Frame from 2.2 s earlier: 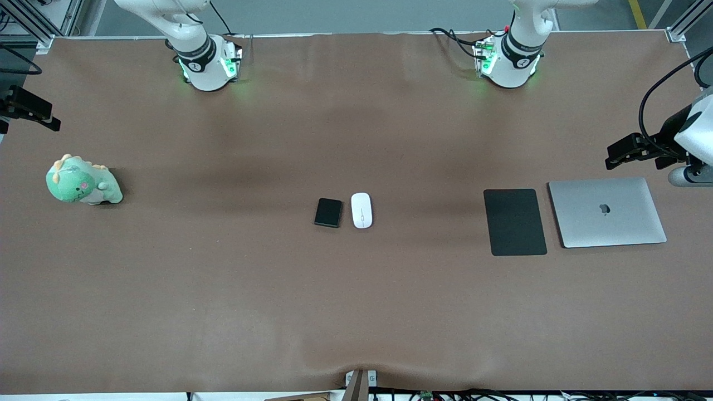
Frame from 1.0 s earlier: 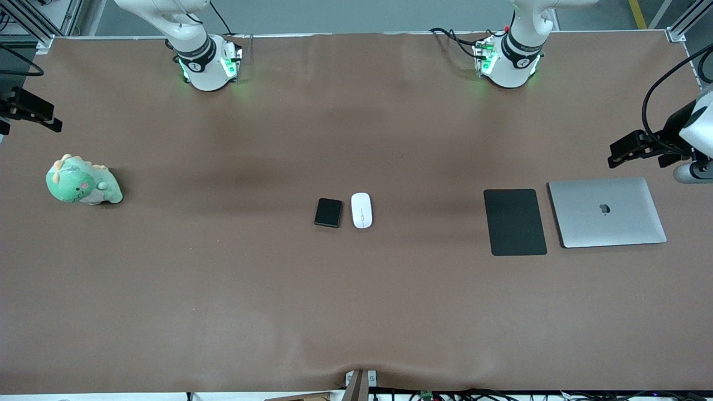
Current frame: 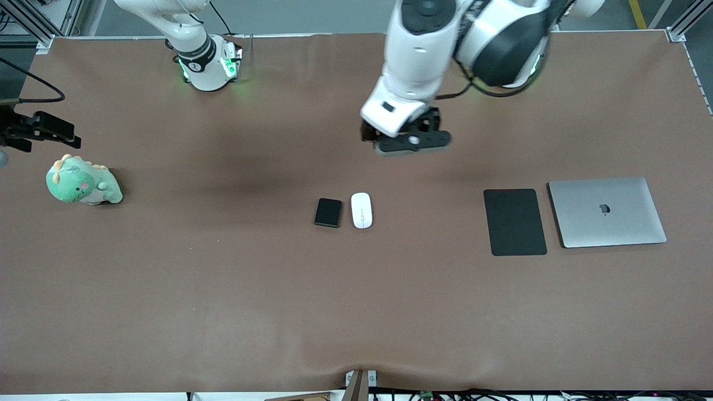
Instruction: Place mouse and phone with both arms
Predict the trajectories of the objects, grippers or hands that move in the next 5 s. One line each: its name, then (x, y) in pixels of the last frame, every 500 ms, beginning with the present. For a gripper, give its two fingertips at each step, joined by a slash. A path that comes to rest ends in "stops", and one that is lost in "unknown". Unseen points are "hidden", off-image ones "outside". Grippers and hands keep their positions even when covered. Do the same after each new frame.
white computer mouse: (361, 211) (361, 211) (361, 211) (361, 211) (363, 209) (368, 207) (373, 204) hidden (563, 183) (583, 184) (582, 194)
robot's left gripper: (376, 145)/(416, 141) (351, 167)/(387, 163) (346, 200)/(377, 198) (343, 205)/(372, 204) (347, 208)/(375, 207) (351, 212)/(369, 210) (361, 202)/(383, 198) (453, 186)/(479, 182) (549, 186)/(575, 181) (574, 187)/(600, 183) (566, 197)/(589, 194)
robot's right gripper: (33, 148)/(79, 144) (52, 156)/(95, 151) (73, 168)/(112, 163) (88, 183)/(125, 178) (103, 191)/(139, 186) (133, 195)/(169, 193) (176, 196)/(211, 198) (220, 199)/(254, 203) (263, 204)/(295, 209) (289, 211)/(319, 216) (302, 210)/(331, 215)

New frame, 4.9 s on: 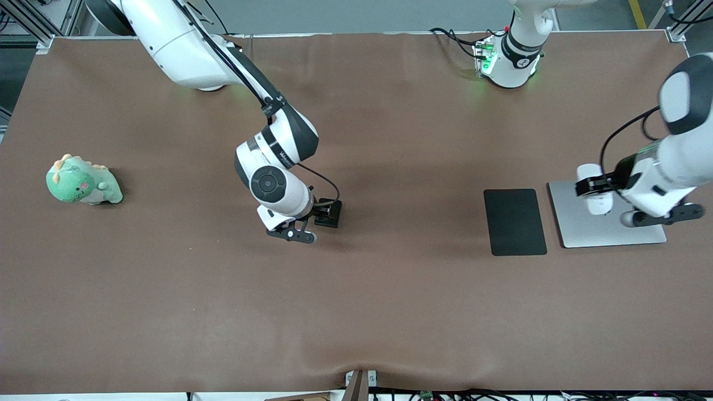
white computer mouse: (594, 189) (531, 216) (518, 225) stops
small black phone: (329, 213) (329, 213) (329, 213) (329, 213) (317, 216) (279, 222) (236, 227) (206, 220) (179, 214) (172, 206) (173, 202)
robot's left gripper: (579, 192)/(603, 189) (520, 217)/(541, 215) (504, 228)/(522, 227) (511, 228)/(541, 228) (560, 192)/(599, 190) (598, 151)/(642, 150) (594, 147)/(638, 147) (597, 144)/(643, 144) stops
robot's right gripper: (300, 210)/(329, 215) (311, 213)/(338, 218) (315, 213)/(343, 218) (316, 215)/(339, 219) (307, 216)/(330, 221) (271, 229)/(294, 235) (224, 231)/(248, 235) (191, 224)/(215, 227) (166, 218)/(189, 221) (163, 210)/(184, 212) (164, 203)/(185, 205)

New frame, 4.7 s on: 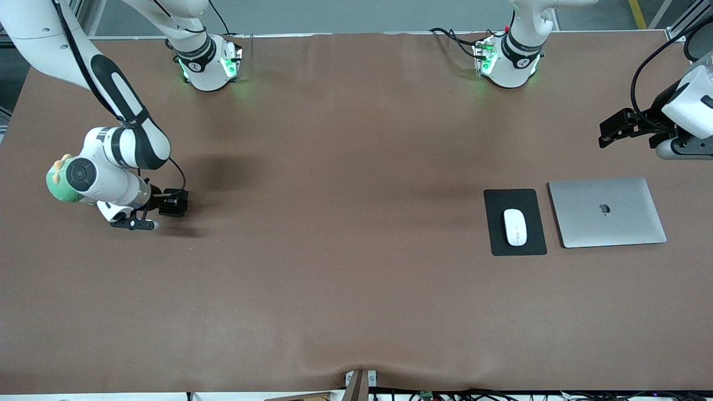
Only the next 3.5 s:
robot's right gripper: (162, 206)/(184, 208) (164, 203)/(185, 203) (156, 204)/(182, 205) (129, 211)/(158, 212) (86, 207)/(120, 209) (68, 190)/(105, 192) (45, 163)/(87, 164) (28, 131)/(76, 131)

